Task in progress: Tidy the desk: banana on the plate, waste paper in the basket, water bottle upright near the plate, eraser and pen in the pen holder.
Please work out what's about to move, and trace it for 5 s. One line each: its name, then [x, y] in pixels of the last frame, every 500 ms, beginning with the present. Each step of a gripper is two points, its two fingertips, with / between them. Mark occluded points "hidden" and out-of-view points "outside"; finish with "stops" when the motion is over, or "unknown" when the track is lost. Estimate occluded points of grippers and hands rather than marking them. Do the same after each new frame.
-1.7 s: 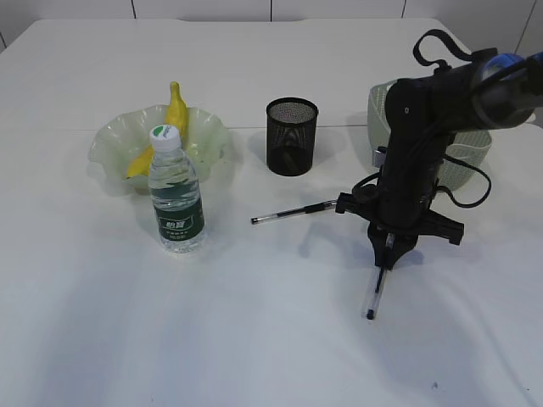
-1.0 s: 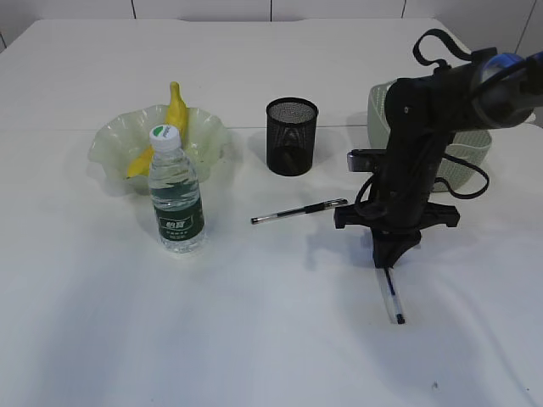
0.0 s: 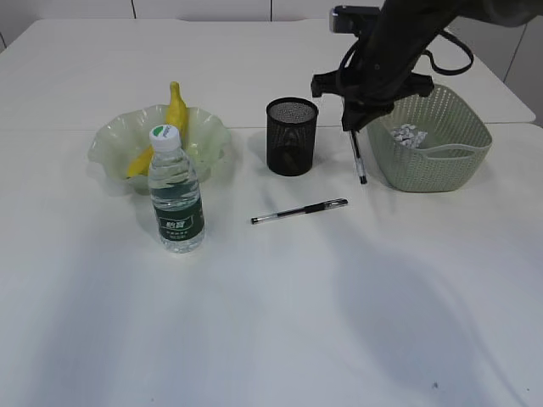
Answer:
clear pen with black grip: [354, 138] [335, 87] [321, 37] [311, 21] [299, 36] [286, 48] [284, 69] [284, 80] [284, 80] [285, 84] [289, 124]
robot's right gripper: [349, 124]/[352, 124] [332, 71]/[335, 71] [319, 11]/[322, 11] outside [300, 19]/[303, 18] [286, 41]/[289, 40] [283, 65]/[286, 64] [283, 77]/[286, 76] [282, 75]/[285, 74] [282, 81]/[288, 79] [279, 76]/[290, 73]

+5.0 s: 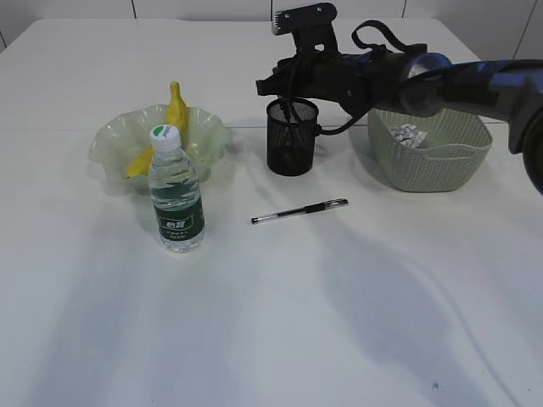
robot's right gripper: [279, 76]/[290, 73] [285, 40]/[297, 37] [302, 13]/[316, 10] outside outside [347, 6]/[364, 8] [355, 28]/[372, 29] [375, 57]/[394, 61] [359, 82]/[377, 90] [364, 86]/[380, 95] [339, 139]/[353, 148]

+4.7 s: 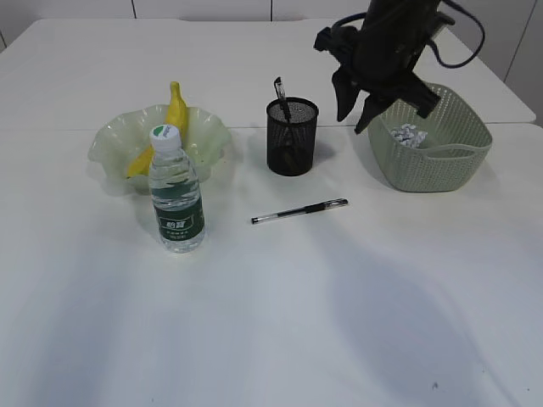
robot's right gripper: [345, 119]/[360, 128] [334, 155]/[348, 164] [325, 170]/[336, 180] [317, 166]/[326, 177] [324, 165]/[334, 176] [315, 185]/[324, 196] [312, 193]/[321, 204] stops

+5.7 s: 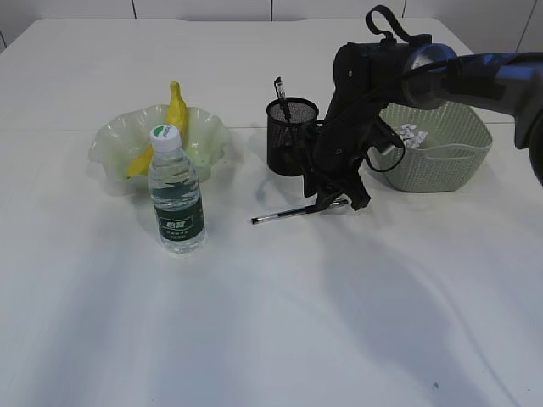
clear pen with black grip: [300, 211] [300, 211] [300, 211] [300, 211] [300, 211] [300, 214] [300, 217] [301, 220] [301, 219] [308, 208] [328, 198]
robot's right gripper: [311, 195]/[320, 207] [313, 195]/[322, 206] [316, 194]/[324, 206] [317, 204]/[326, 215] [317, 204]/[326, 215] [316, 209]/[325, 220] [316, 209]/[324, 220] [318, 212]/[322, 217] [318, 211]/[321, 214] [322, 197]/[325, 200] [336, 190]/[340, 191]

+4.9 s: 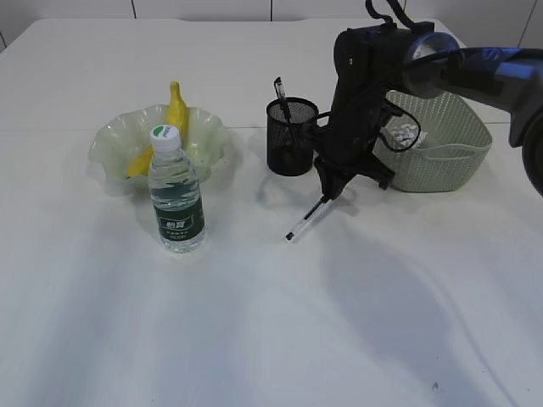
clear pen with black grip: [318, 204] [357, 179] [366, 155] [358, 124] [351, 92] [345, 61] [340, 42] [323, 32] [303, 24] [293, 37] [287, 57]
robot's right gripper: [330, 192]/[334, 194] [361, 161]/[365, 162] [367, 134]/[371, 134] [360, 109]/[364, 109] [352, 68]/[356, 68] [344, 36]/[348, 35] [338, 15]/[342, 14] outside outside [285, 27]/[288, 26] [277, 48]/[280, 47]

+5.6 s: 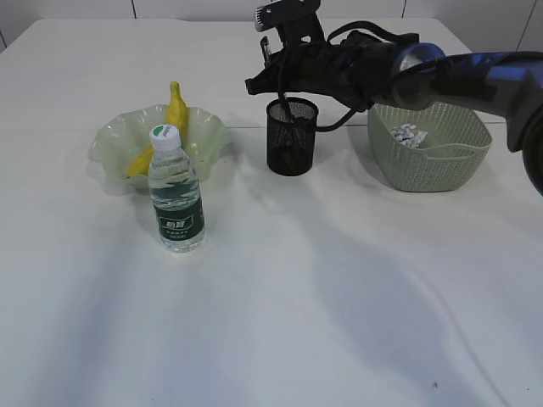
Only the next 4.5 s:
clear pen with black grip: [279, 83] [281, 83] [283, 83] [285, 83] [285, 83] [286, 112] [286, 124] stops
robot's right gripper: [274, 67]/[277, 66] [272, 62]/[275, 61] [277, 62]/[280, 61] [282, 66]/[285, 66] [282, 67]/[285, 66] [280, 69]/[288, 66] [278, 70]/[295, 66] [296, 13]/[315, 9] outside outside

